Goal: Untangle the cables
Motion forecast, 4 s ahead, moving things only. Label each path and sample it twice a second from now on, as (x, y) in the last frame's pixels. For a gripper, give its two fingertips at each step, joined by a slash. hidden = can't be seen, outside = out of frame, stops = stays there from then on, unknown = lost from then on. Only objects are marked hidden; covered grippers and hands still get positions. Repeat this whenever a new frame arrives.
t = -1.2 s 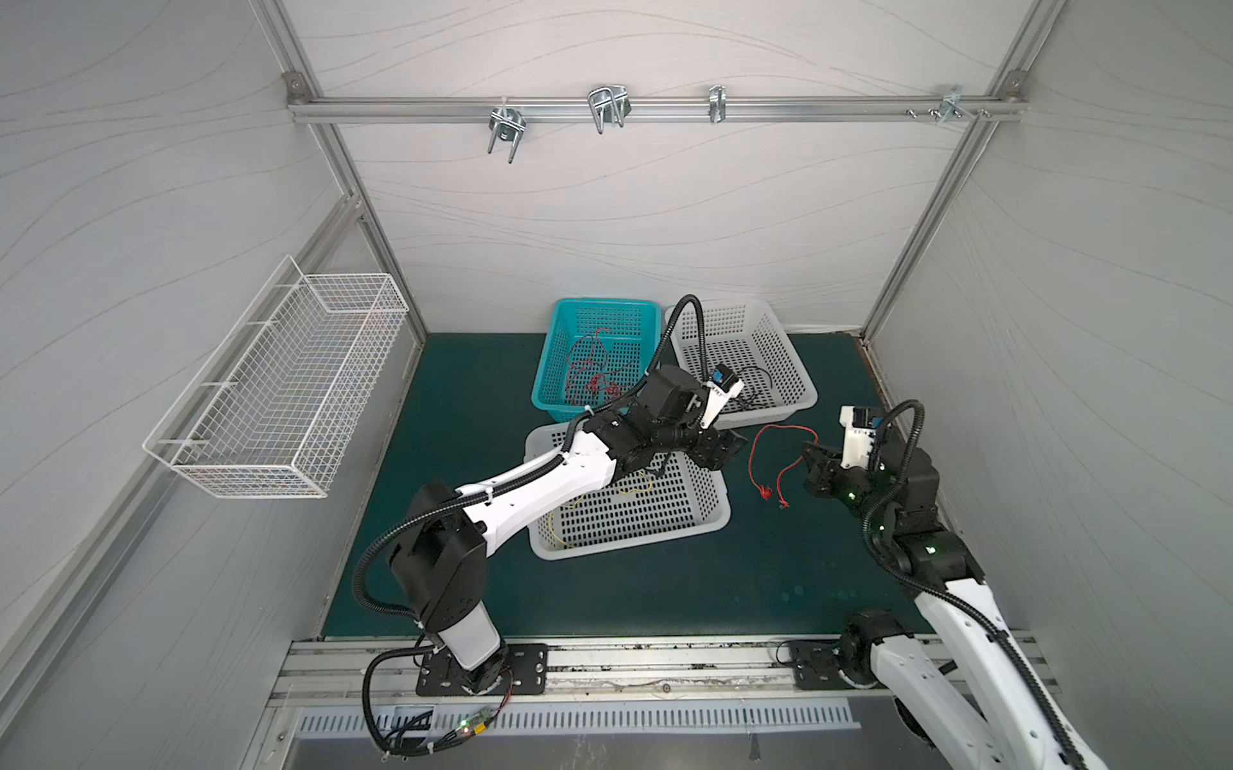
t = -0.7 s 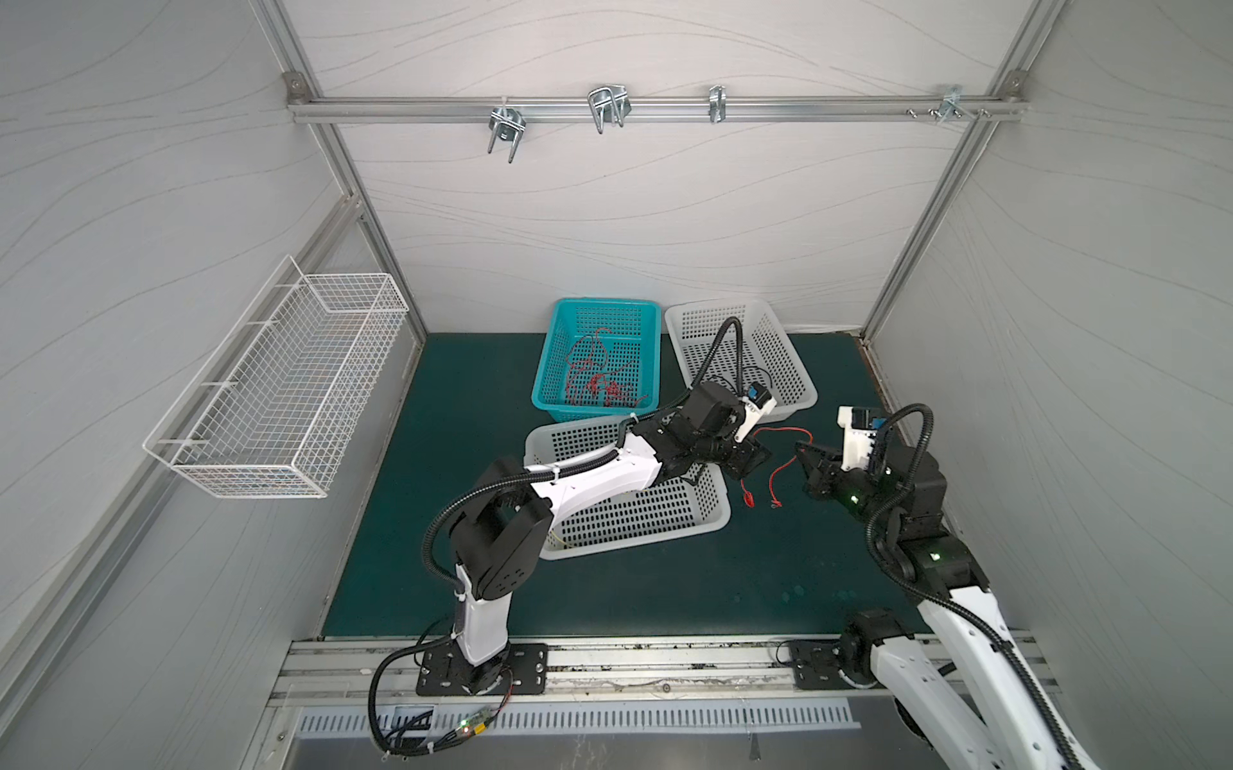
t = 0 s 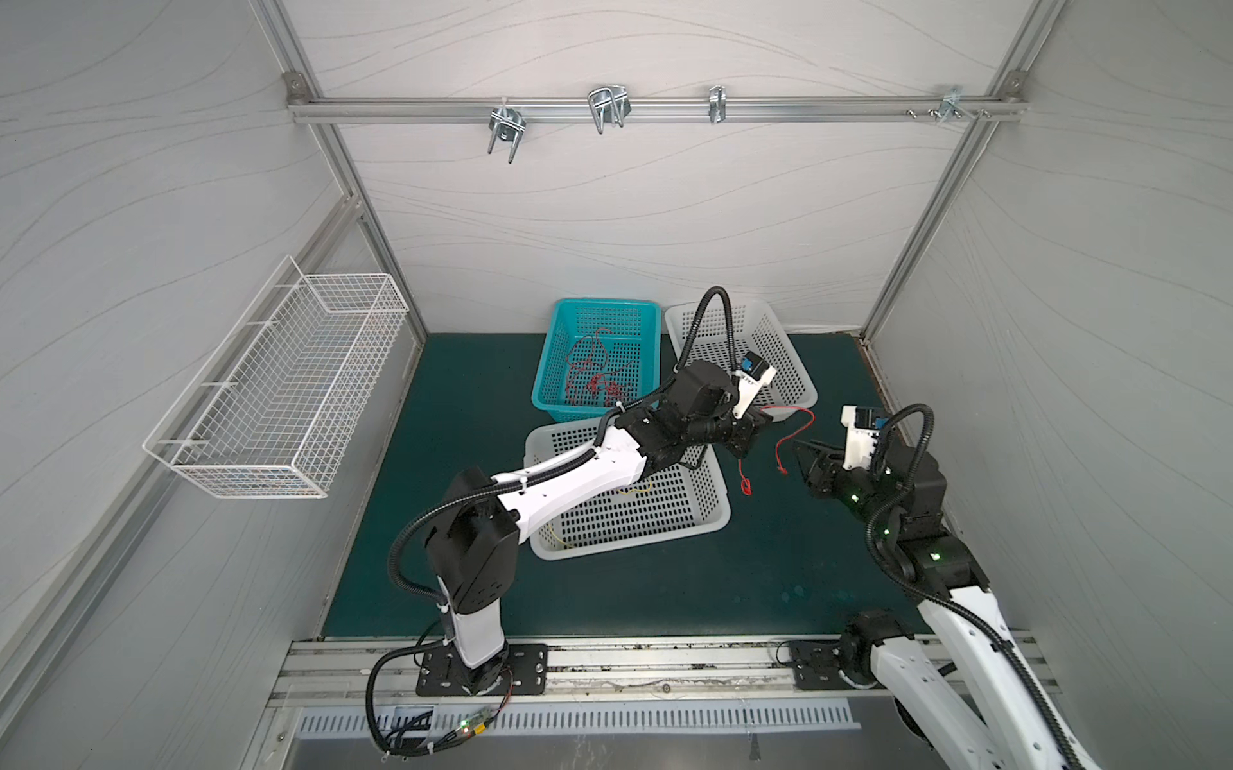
red cable with clips: (773, 441) (726, 395) (652, 385) (623, 381) stops
left gripper: (759, 433)/(751, 443) (717, 379)/(711, 389) (653, 361)/(648, 368) (629, 359)/(622, 367) (631, 368)/(622, 378) (634, 377)/(628, 393) (607, 399)/(605, 420) (519, 441)/(519, 458) (457, 460)/(466, 474)

